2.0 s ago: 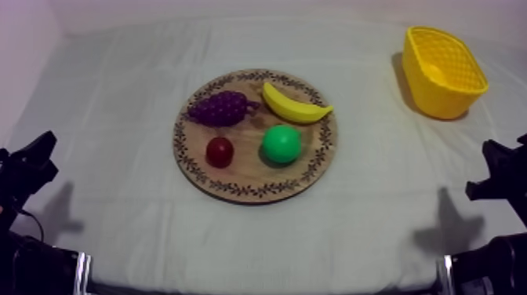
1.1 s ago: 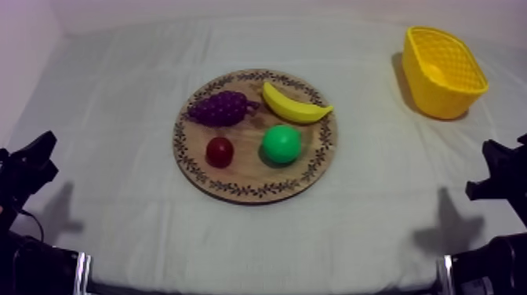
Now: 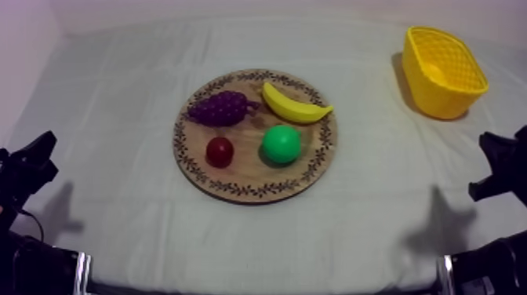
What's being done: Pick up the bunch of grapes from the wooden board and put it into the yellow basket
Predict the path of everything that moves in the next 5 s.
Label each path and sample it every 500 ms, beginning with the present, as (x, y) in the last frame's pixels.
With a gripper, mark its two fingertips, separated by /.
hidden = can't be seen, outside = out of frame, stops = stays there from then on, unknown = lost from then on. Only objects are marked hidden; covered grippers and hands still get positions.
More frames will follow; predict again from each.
robot's right gripper: (488, 144)/(488, 144) (490, 70)/(490, 70) outside outside outside (272, 4)/(272, 3) (249, 35)/(249, 34) (232, 60)/(235, 48) (225, 74)/(236, 33) (229, 89)/(237, 47) (226, 109)/(232, 69)

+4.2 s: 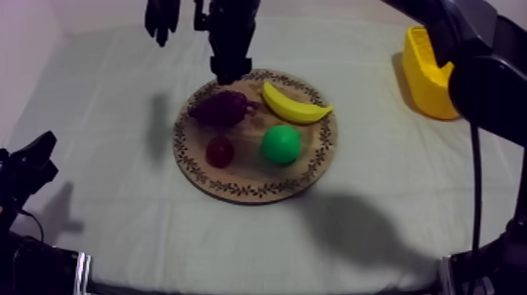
purple bunch of grapes: (221, 109) (221, 109) (221, 109) (221, 109) (227, 82) (272, 25) hidden hidden (468, 5) (460, 29) (452, 54)
robot's right gripper: (227, 76)/(237, 32) (227, 97)/(234, 55) (227, 115)/(233, 77) (227, 124)/(231, 91) (229, 102)/(234, 74) (259, 39)/(270, 9) outside outside outside (450, 43)/(478, 43) (447, 53)/(473, 51)

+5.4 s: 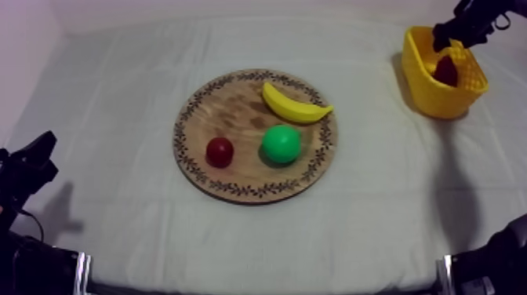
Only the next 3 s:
robot's right gripper: (438, 49)/(471, 46) (451, 33)/(486, 28) (490, 22)/(515, 20) (500, 40)/(521, 39) (497, 92)/(512, 89) (498, 133)/(503, 131) (494, 146)/(495, 146)

